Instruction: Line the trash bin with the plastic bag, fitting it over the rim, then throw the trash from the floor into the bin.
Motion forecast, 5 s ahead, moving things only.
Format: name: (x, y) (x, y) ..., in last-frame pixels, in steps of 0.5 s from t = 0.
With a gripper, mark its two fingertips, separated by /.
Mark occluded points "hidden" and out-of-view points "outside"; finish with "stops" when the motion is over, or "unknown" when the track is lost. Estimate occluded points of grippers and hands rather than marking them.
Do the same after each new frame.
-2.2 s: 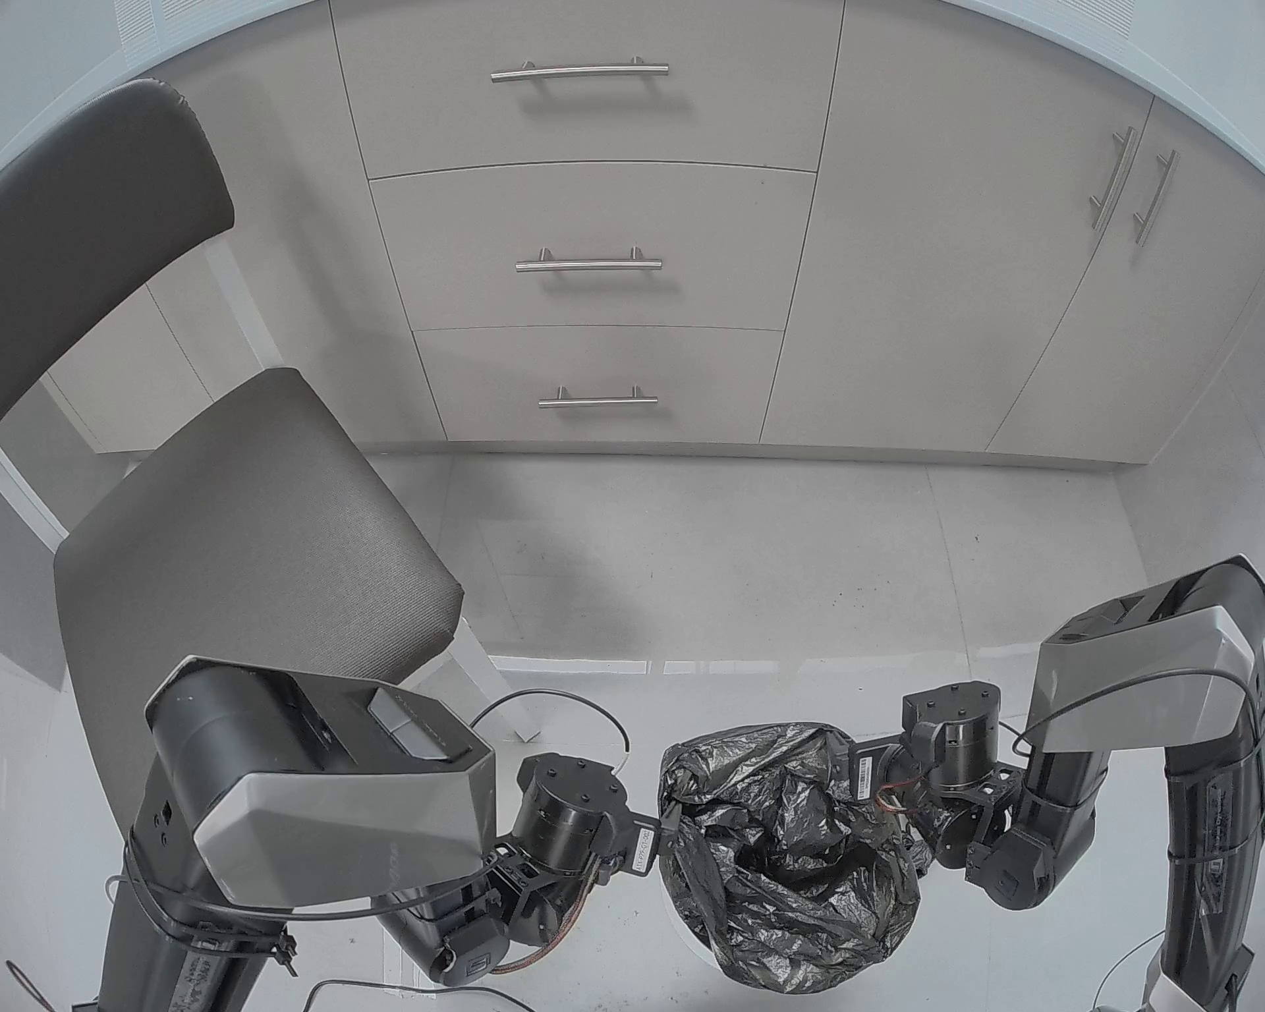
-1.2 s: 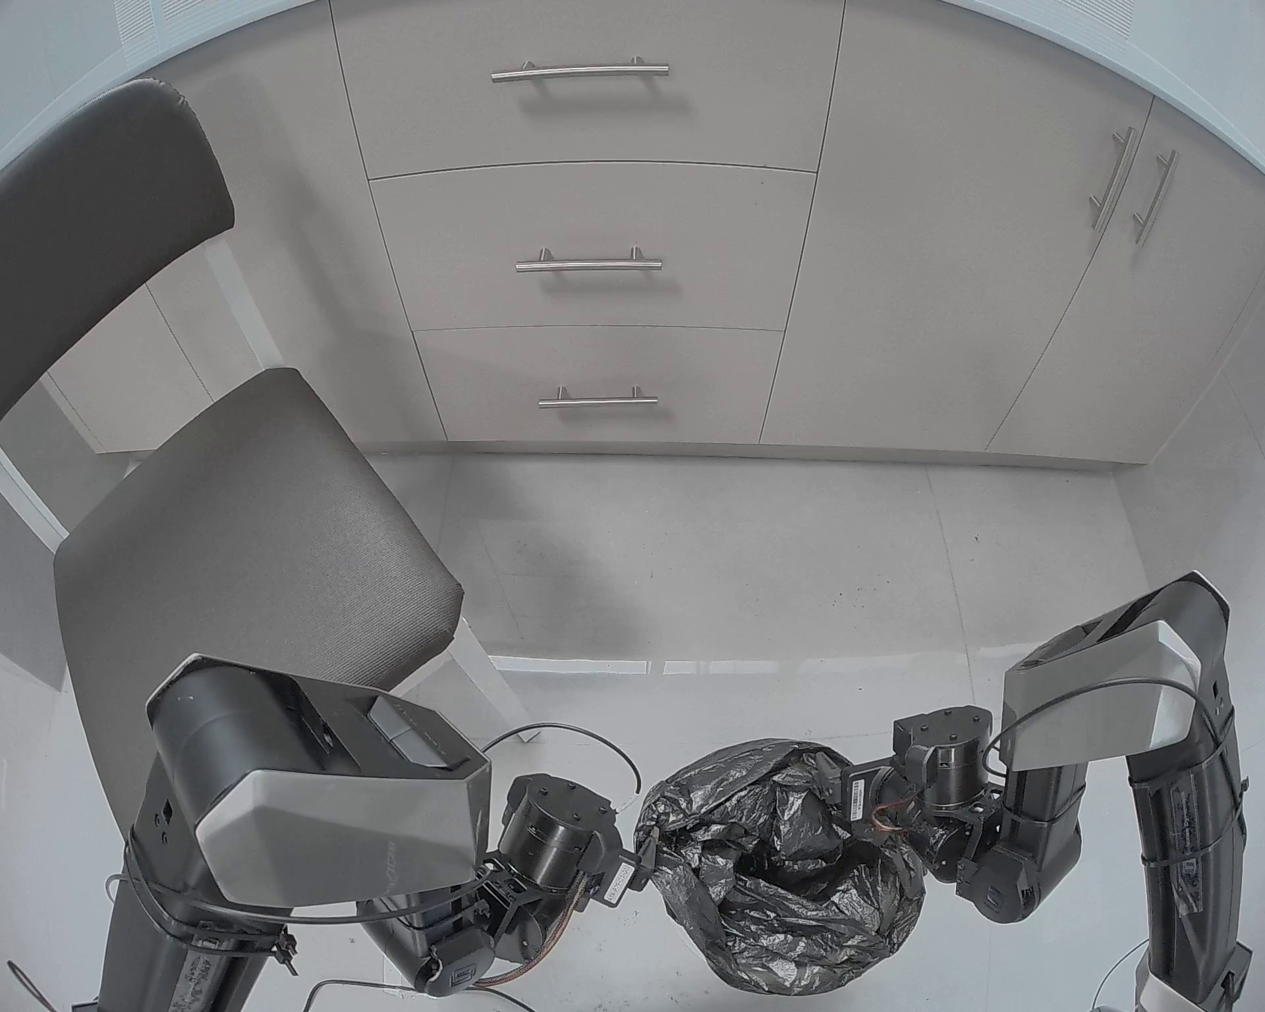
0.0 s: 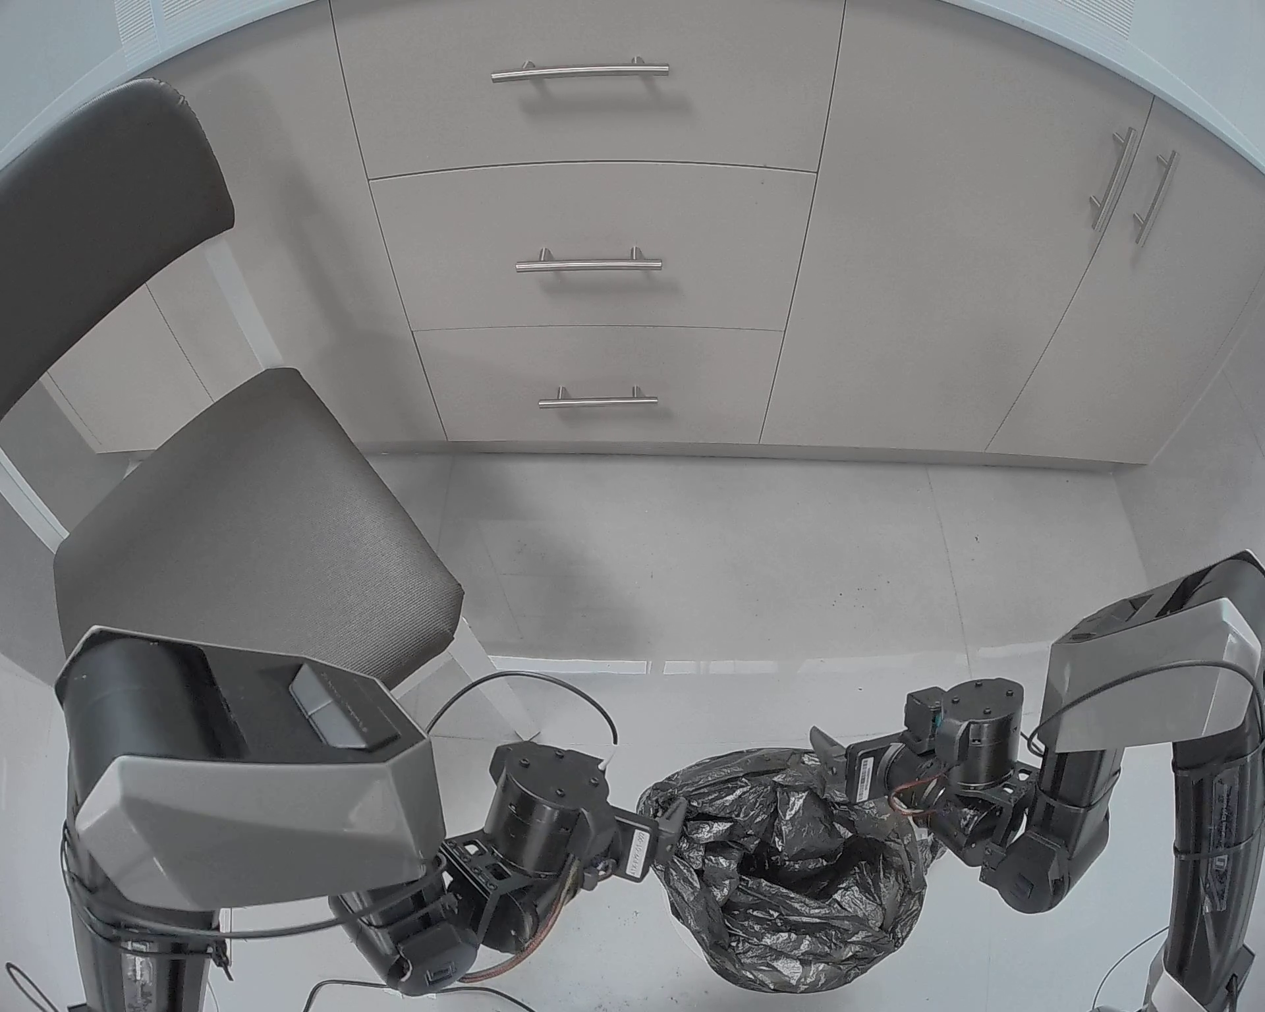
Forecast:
left gripper: (680, 799)/(668, 840) (728, 863)/(709, 910) (737, 905)/(708, 943) (726, 923)/(690, 951) (700, 938)/(682, 953) (674, 949)/(667, 956) (652, 957)/(646, 963) stops
right gripper: (810, 727)/(818, 773) (791, 764)/(801, 806) (786, 771)/(796, 813) (785, 773)/(795, 814) (785, 773)/(795, 814) (785, 772)/(795, 815) (785, 771)/(795, 816) (770, 815)/(781, 853) (771, 812)/(777, 833) (776, 771)/(780, 789) (777, 746)/(786, 791)

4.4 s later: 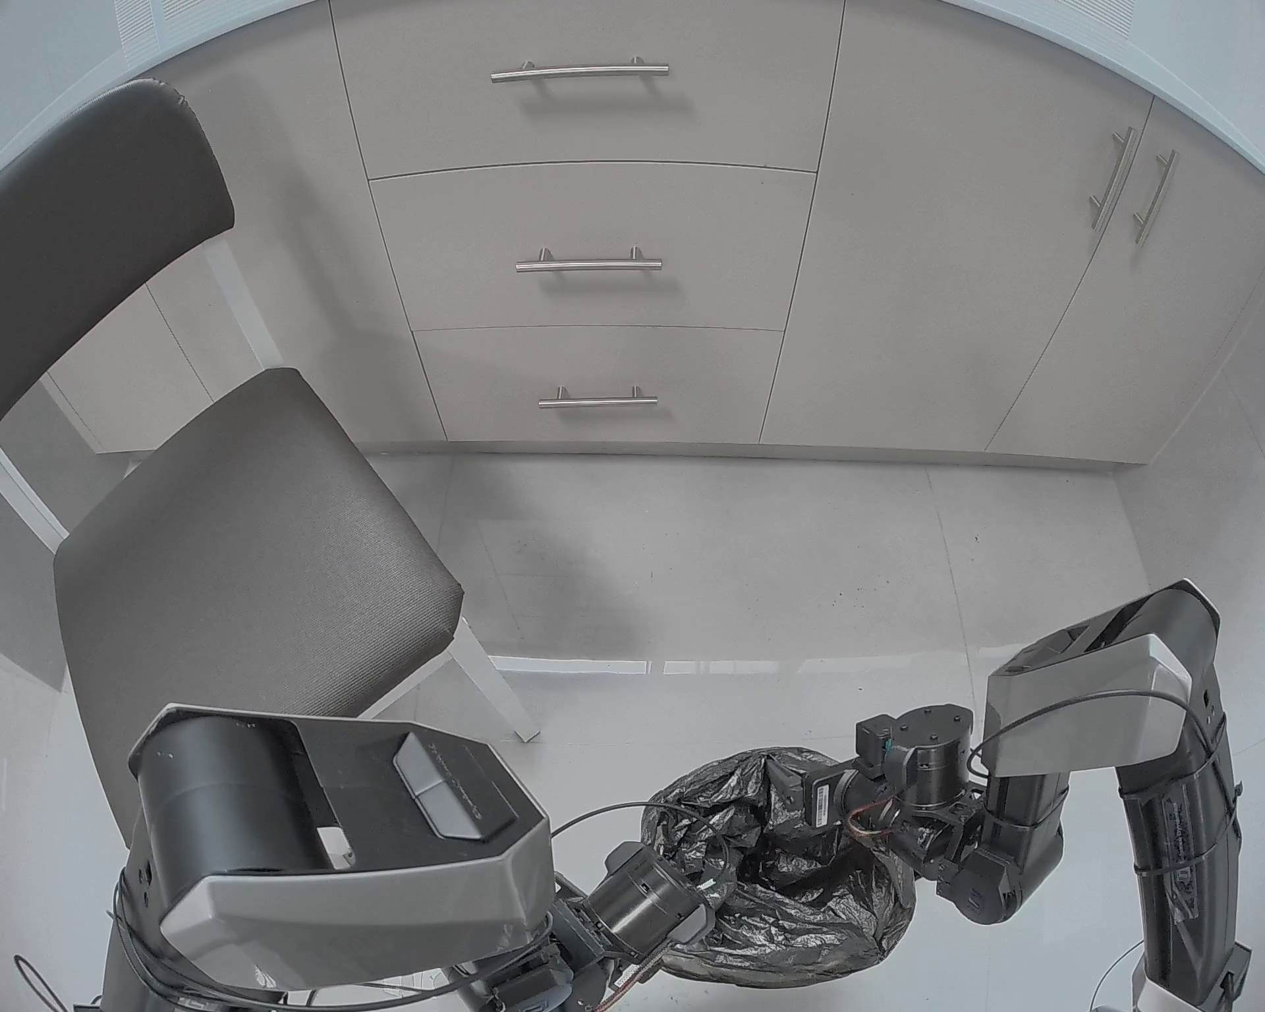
right gripper: (775, 781)/(779, 791) (779, 733)/(787, 781) (769, 799)/(783, 830) (789, 825)/(795, 838) (794, 785)/(798, 795) (810, 769)/(814, 782) (817, 748)/(821, 778) (811, 742)/(817, 783) (769, 791)/(781, 820) (782, 807)/(787, 820) (804, 774)/(808, 784)

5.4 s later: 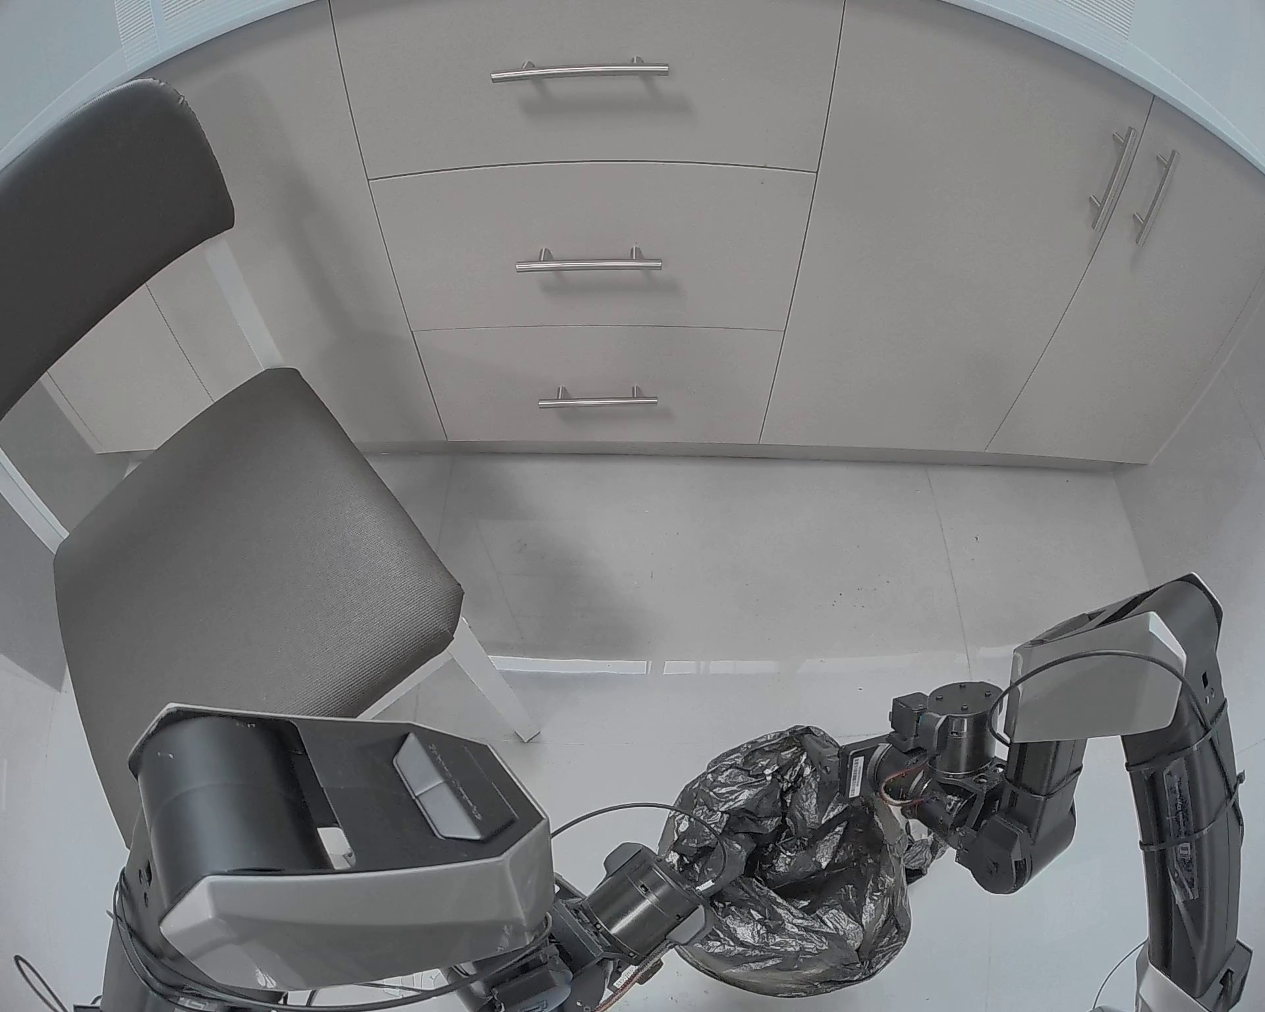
left gripper: (650, 953)/(644, 959) (650, 953)/(644, 959) (650, 953)/(644, 959) (650, 953)/(644, 959) (650, 953)/(644, 959) (666, 939)/(643, 953) (682, 928)/(642, 949) (685, 927)/(644, 949) (695, 919)/(655, 944) (672, 843)/(638, 876) (408, 598)/(369, 629)
right gripper: (818, 763)/(822, 773) (836, 750)/(840, 760) (840, 731)/(847, 762) (816, 754)/(827, 787) (739, 824)/(759, 848) (724, 833)/(745, 858) (718, 824)/(739, 851) (718, 816)/(740, 842) (719, 830)/(743, 853) (769, 841)/(789, 851) (881, 698)/(890, 709)

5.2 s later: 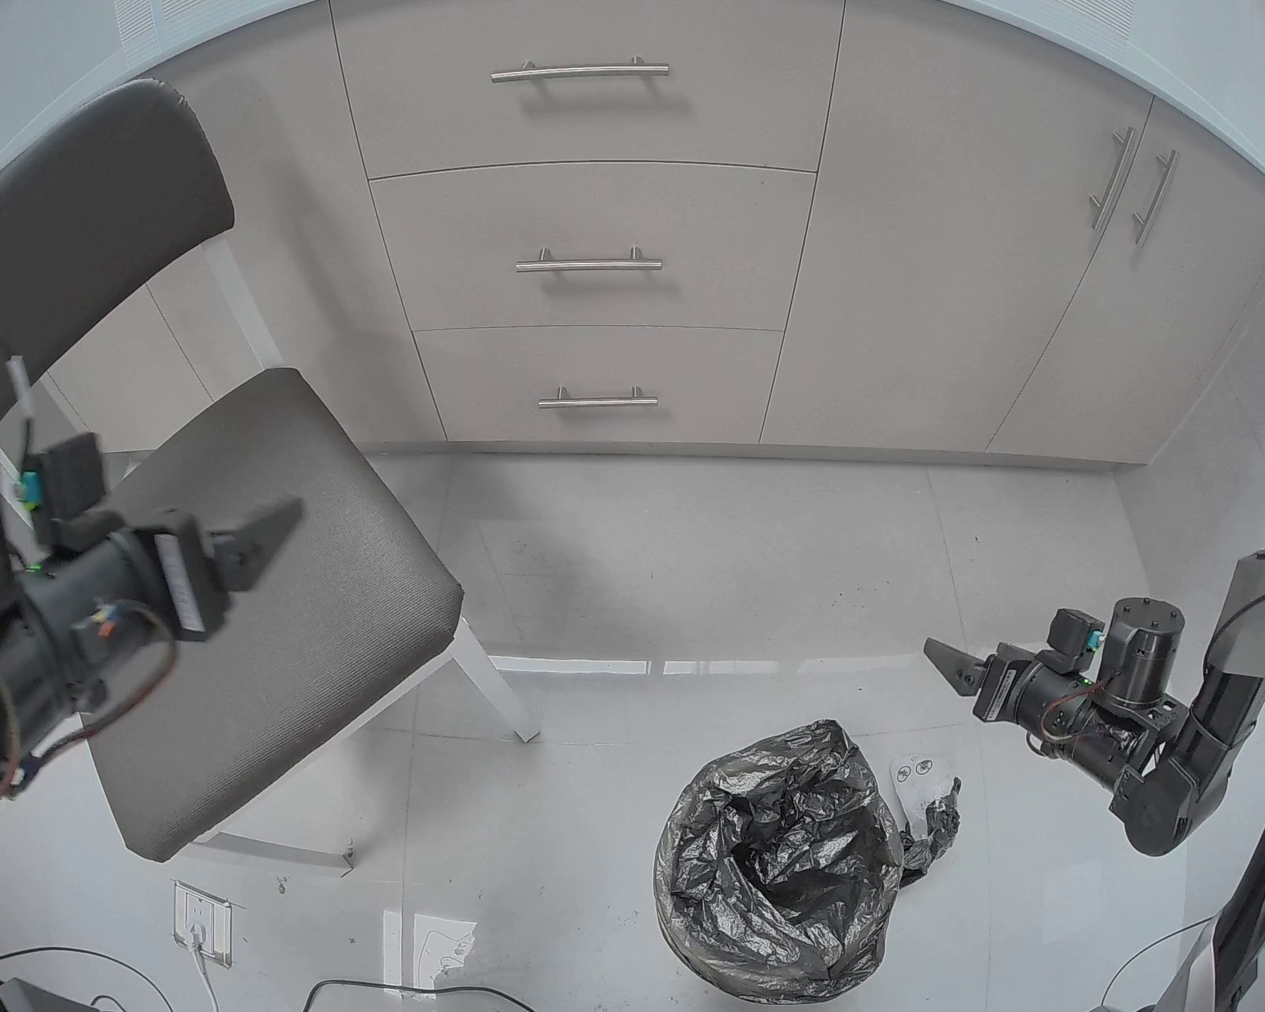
left gripper: (302, 500)/(261, 530) (73, 603)/(31, 624) (67, 804)/(0, 800) (87, 837)/(7, 822) (108, 860)/(23, 834) (133, 878)/(43, 837) stops
right gripper: (925, 640)/(931, 652) (943, 626)/(946, 638) (939, 638)/(939, 652) (932, 635)/(932, 649) (916, 634)/(916, 646) (909, 629)/(911, 641) (905, 648)/(909, 658) (897, 682)/(902, 691) (894, 722)/(900, 732) (894, 768)/(903, 775) (897, 804)/(915, 804)

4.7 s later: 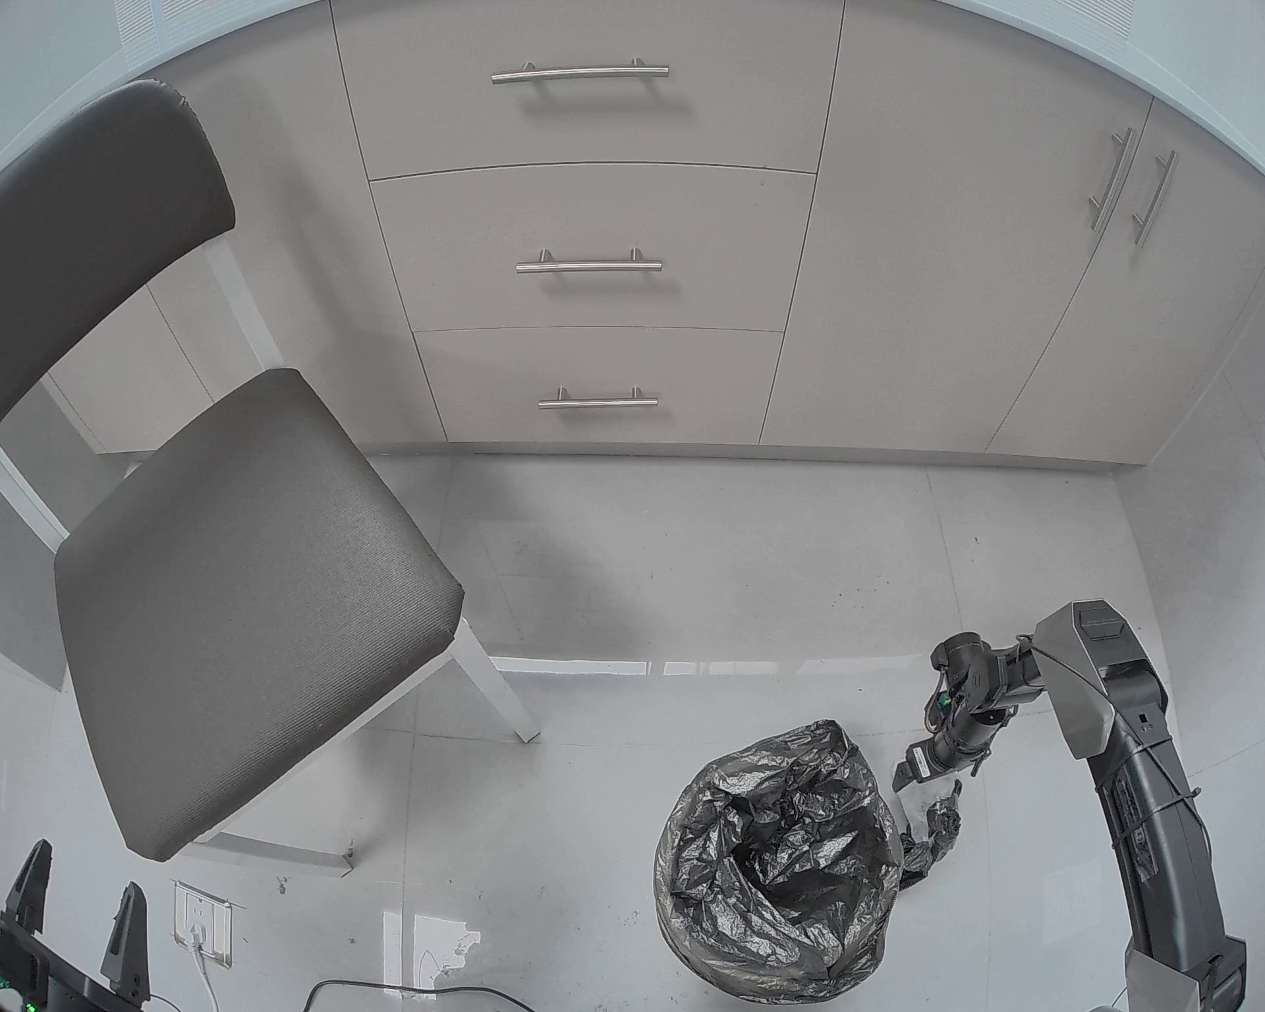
white wrapper with black plastic scrap: (923, 816) (923, 820) (919, 816) (919, 743) (924, 663) (928, 583) (872, 676) (801, 813) (793, 840) stops
right gripper: (893, 783)/(903, 787) (899, 818)/(923, 816) (923, 806)/(929, 808) (935, 719)/(941, 721) (947, 636)/(953, 641) (958, 552)/(964, 560) (894, 648)/(900, 656) (811, 788)/(817, 796) (806, 816)/(812, 824) (814, 816)/(820, 826) (793, 830)/(815, 860)

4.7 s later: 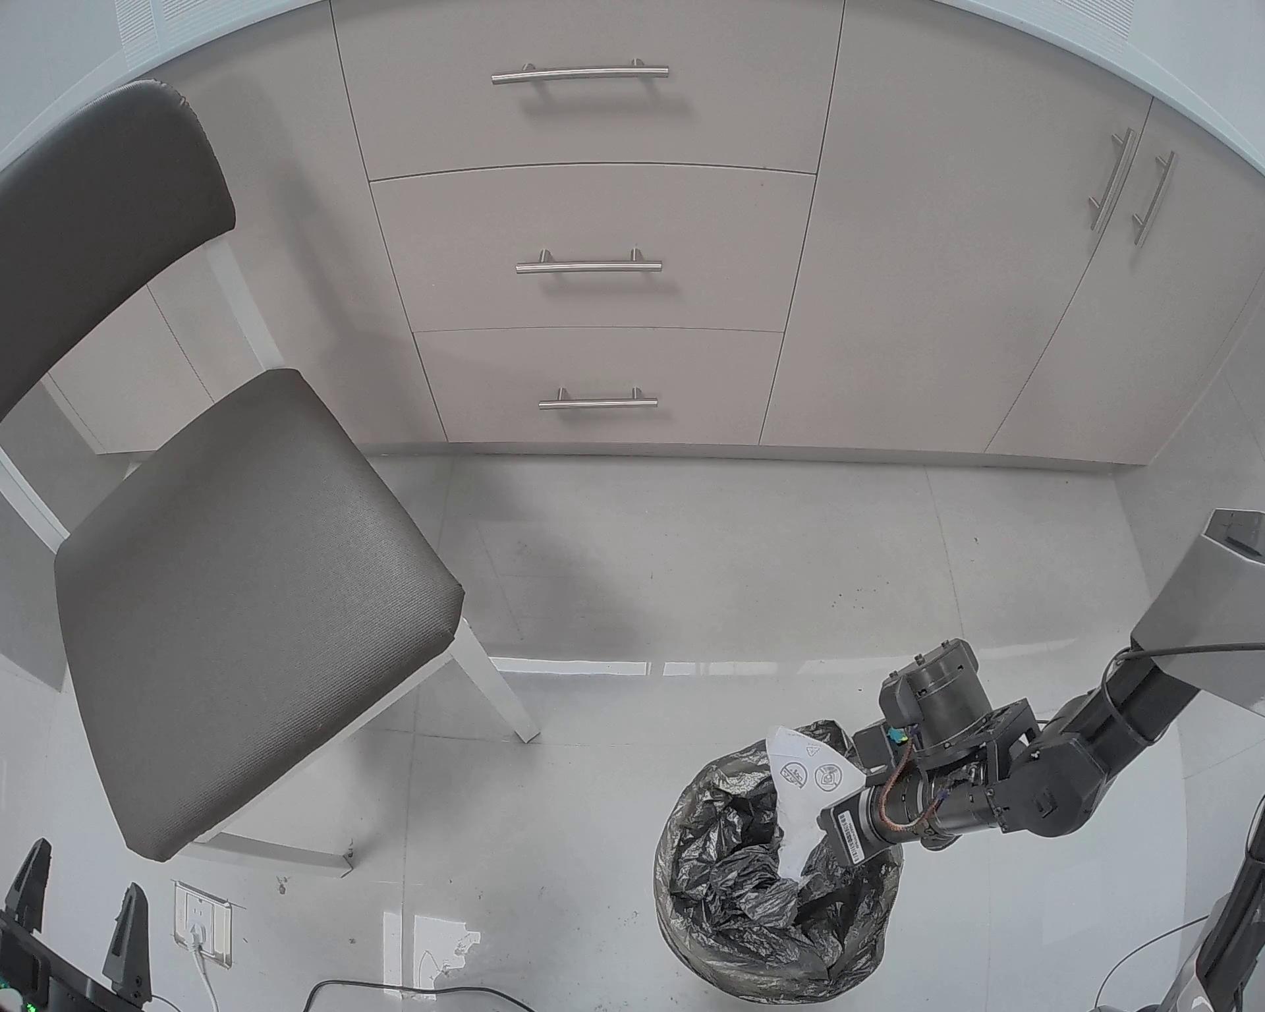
white wrapper with black plastic scrap: (797, 840) (790, 844) (783, 848) (783, 850) (782, 852) (781, 860) stops
right gripper: (816, 816)/(822, 828) (778, 839)/(810, 880) (751, 850)/(800, 905) (747, 847)/(796, 897) (773, 829)/(793, 860) (773, 832)/(784, 850) (776, 825)/(783, 839) (769, 809)/(777, 824) (763, 797)/(771, 809) (763, 809)/(771, 819) (763, 822)/(771, 830)

